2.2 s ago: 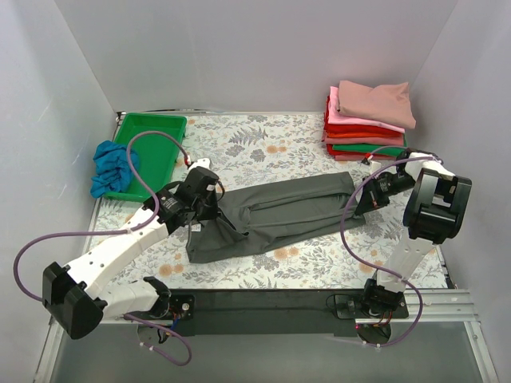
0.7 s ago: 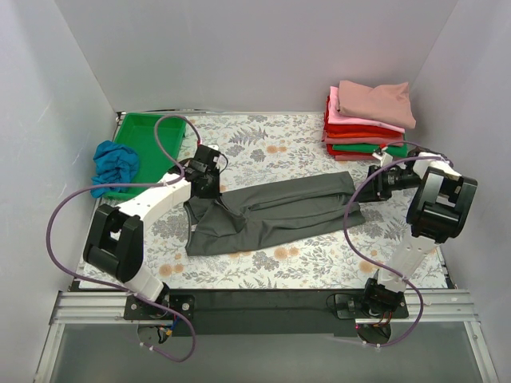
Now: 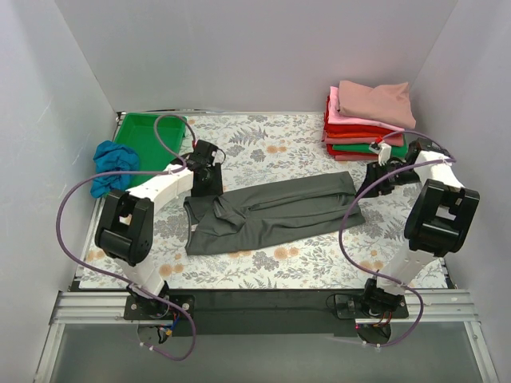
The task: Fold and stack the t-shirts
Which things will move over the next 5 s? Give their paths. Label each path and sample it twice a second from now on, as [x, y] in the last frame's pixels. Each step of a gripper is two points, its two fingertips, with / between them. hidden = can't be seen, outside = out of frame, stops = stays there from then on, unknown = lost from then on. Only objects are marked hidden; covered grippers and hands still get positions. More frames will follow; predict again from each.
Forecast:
robot's left gripper: [203, 195]/[217, 193] [195, 185]/[210, 183] [196, 200]/[210, 198] [197, 202]/[210, 200] [199, 203]/[211, 201] [206, 218]/[217, 213] [207, 236]/[217, 228] [206, 237]/[217, 229] [206, 237]/[216, 229] [204, 237]/[214, 230] [206, 234]/[215, 228]
robot's right gripper: [355, 196]/[361, 194] [351, 208]/[354, 199] [346, 213]/[347, 205] [343, 208]/[343, 208] [339, 191]/[341, 187] [342, 191]/[347, 185] [353, 213]/[359, 210] [354, 213]/[360, 211] [356, 216]/[357, 216] [367, 218]/[367, 218] [368, 235]/[371, 234]

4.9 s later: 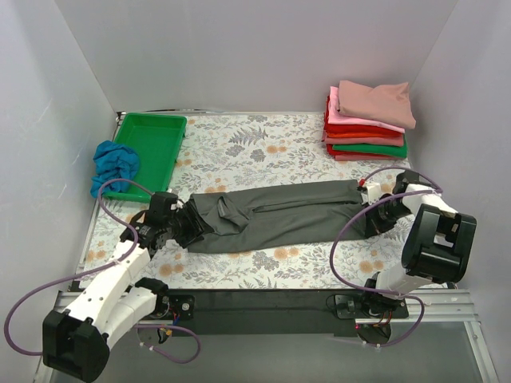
dark grey t-shirt: [278, 216] [278, 216] [278, 216] [278, 215] [278, 216] [278, 216] [278, 217] [282, 210] [294, 192] [300, 190] [300, 186]
robot's left gripper: [203, 237]/[213, 229] [219, 222]/[224, 218] [226, 217]/[228, 214] [239, 195]/[240, 194] [225, 185]/[237, 179] [184, 207]/[207, 194] [187, 219]/[208, 206] [189, 222]/[210, 209] [195, 223]/[215, 209] [220, 204]/[230, 191] [231, 175]/[234, 172]
robot's right gripper: [367, 235]/[367, 235] [365, 230]/[371, 227] [361, 231]/[368, 228] [361, 230]/[368, 226] [342, 226]/[348, 217] [253, 198]/[258, 180] [235, 196]/[245, 185] [239, 203]/[239, 203] [269, 160]/[274, 158] [286, 162]/[297, 144] [320, 194]/[333, 173]

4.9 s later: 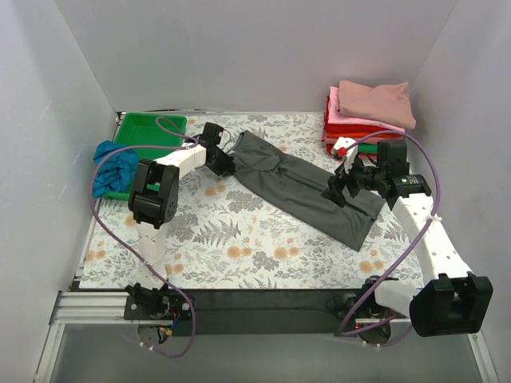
dark grey t-shirt: [305, 189] [286, 179] [277, 174] [277, 174] [277, 174] [277, 174] [276, 175] [275, 198] stops
robot's left gripper: [231, 174]/[233, 172] [211, 155]/[218, 149] [195, 147]/[212, 136] [191, 180]/[209, 175] [202, 185]/[217, 183] [204, 201]/[219, 199] [208, 201]/[221, 199] [217, 204]/[227, 202] [233, 214]/[245, 216] [272, 274]/[289, 290] [282, 265]/[296, 282]
robot's right gripper: [321, 193]/[334, 172] [311, 210]/[319, 186] [308, 248]/[312, 226] [305, 242]/[305, 242] [259, 256]/[257, 247] [312, 248]/[316, 230] [312, 240]/[312, 239] [285, 269]/[284, 264] [313, 235]/[314, 206] [336, 254]/[337, 226] [336, 254]/[336, 226]

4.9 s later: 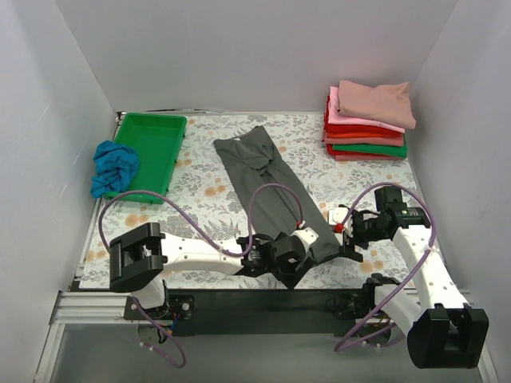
dark grey t-shirt: [275, 202] [275, 202] [273, 202] [271, 202] [270, 202] [267, 197] [265, 190] [262, 183] stops
robot's left gripper: [283, 262]/[299, 279] [287, 267]/[292, 274] [278, 269]/[280, 270] [275, 270]/[277, 272] [272, 275]/[274, 276] [267, 273]/[269, 274] [244, 213]/[246, 213] [234, 189]/[235, 189] [230, 184]/[240, 188] [217, 163]/[238, 168] [222, 227]/[239, 226]
robot's right gripper: [336, 254]/[336, 227] [336, 254]/[335, 227] [339, 275]/[332, 249] [333, 273]/[323, 251] [322, 262]/[321, 261] [315, 246]/[315, 246] [289, 190]/[289, 190] [279, 173]/[279, 173] [280, 169]/[281, 166] [299, 178]/[307, 170] [297, 207]/[304, 204]

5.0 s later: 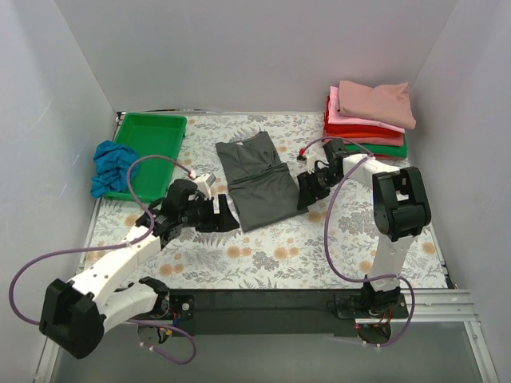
dark grey t-shirt: [262, 182] [263, 184] [281, 205] [282, 206] [281, 206] [278, 205] [275, 204] [276, 208] [281, 211] [282, 205] [281, 198]
robot's left gripper: [221, 225]/[239, 225] [223, 231]/[239, 229] [236, 215]/[252, 227] [256, 249]/[261, 271] [262, 239]/[267, 258] [263, 245]/[265, 249] [262, 251]/[262, 255] [264, 272]/[264, 275] [259, 226]/[260, 229] [258, 182]/[259, 185] [255, 173]/[256, 175]
robot's right gripper: [298, 208]/[306, 203] [302, 214]/[302, 214] [319, 244]/[323, 241] [323, 226]/[330, 203] [320, 249]/[319, 223] [313, 260]/[305, 238] [302, 245]/[302, 245] [310, 265]/[310, 265] [304, 216]/[304, 216] [302, 179]/[302, 179] [298, 173]/[298, 173]

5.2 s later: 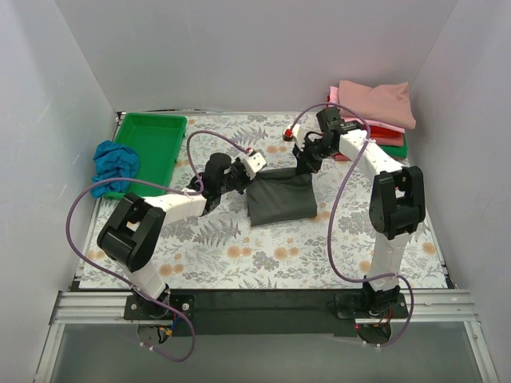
dark grey t-shirt: [281, 196] [281, 195] [281, 195] [281, 195] [279, 197] [271, 204] [273, 199] [286, 166] [300, 141] [312, 118] [333, 94]
robot's left gripper: [254, 173]/[256, 175] [228, 147]/[253, 158] [202, 179]/[228, 188] [208, 206]/[231, 215] stops
robot's right gripper: [297, 172]/[297, 172] [295, 167]/[310, 153] [304, 192]/[319, 180] [304, 189]/[319, 179] [293, 184]/[308, 178] [290, 192]/[290, 192] [288, 179]/[288, 179] [297, 147]/[297, 147] [307, 112]/[307, 112] [320, 91]/[320, 91] [343, 72]/[343, 72]

